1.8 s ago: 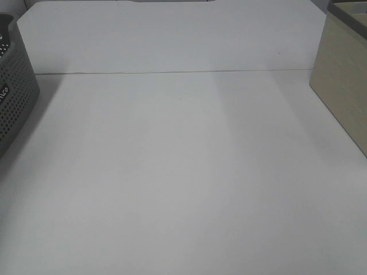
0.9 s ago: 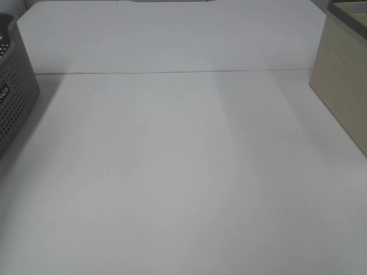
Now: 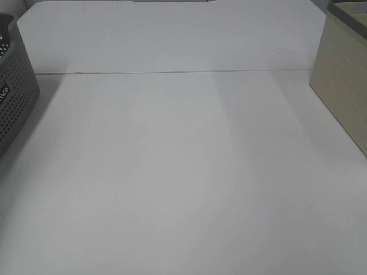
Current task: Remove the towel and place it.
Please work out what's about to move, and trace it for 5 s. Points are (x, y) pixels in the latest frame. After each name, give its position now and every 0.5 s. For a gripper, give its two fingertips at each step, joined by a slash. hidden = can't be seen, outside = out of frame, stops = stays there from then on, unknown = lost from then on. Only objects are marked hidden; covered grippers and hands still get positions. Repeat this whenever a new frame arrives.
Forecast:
blue towel: hidden hidden hidden hidden (24, 54) (36, 54) (57, 52) (74, 53) (82, 55) (83, 56) (92, 54)
right gripper: outside outside outside outside outside outside (333, 88)/(337, 76) (260, 55)/(270, 41) (179, 77)/(202, 58) (139, 90)/(160, 70) (149, 89)/(160, 76)

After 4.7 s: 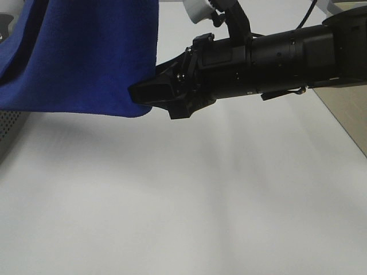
blue towel: (83, 56) (97, 54) (162, 65) (203, 73) (211, 74) (219, 77) (221, 84) (203, 84) (184, 65) (180, 33) (187, 29)
right gripper: (130, 94)/(150, 74) (158, 86)/(165, 77) (246, 65)/(245, 60) outside outside outside outside outside outside outside outside

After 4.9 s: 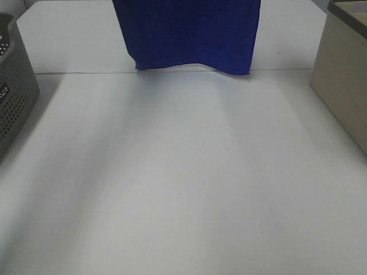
blue towel: (188, 29) (183, 33) (179, 36) (181, 33) (174, 34) (166, 39) (172, 45) (173, 54) (175, 90) (175, 125) (177, 160)
left gripper: outside outside outside outside outside outside outside (58, 12)/(63, 9) (39, 69)/(45, 65) (33, 156)/(40, 151) outside
right gripper: outside outside outside outside outside outside outside (286, 23)/(282, 21) (298, 84)/(292, 81) (308, 146)/(302, 142) outside

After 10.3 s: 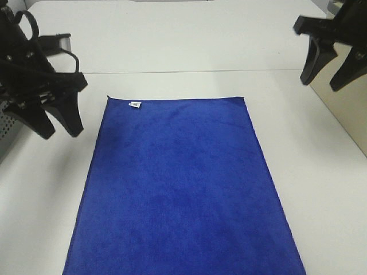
left gripper: (49, 136)/(77, 135) (53, 93)/(77, 87) (81, 99)/(102, 92) (88, 109)/(107, 102) (94, 108)/(113, 101) (96, 109)/(114, 102) (97, 110)/(115, 105) (101, 110)/(120, 105) (113, 109)/(132, 106) (122, 109)/(128, 107) (123, 110)/(127, 108)
right gripper: (334, 89)/(304, 83) (305, 56)/(283, 46) (279, 80)/(261, 72) (270, 93)/(254, 87) (261, 106)/(244, 100) (255, 106)/(239, 101) (253, 107)/(238, 102) (247, 104)/(231, 101) (235, 101)/(218, 100) (233, 104)/(228, 102) (238, 105)/(234, 104)

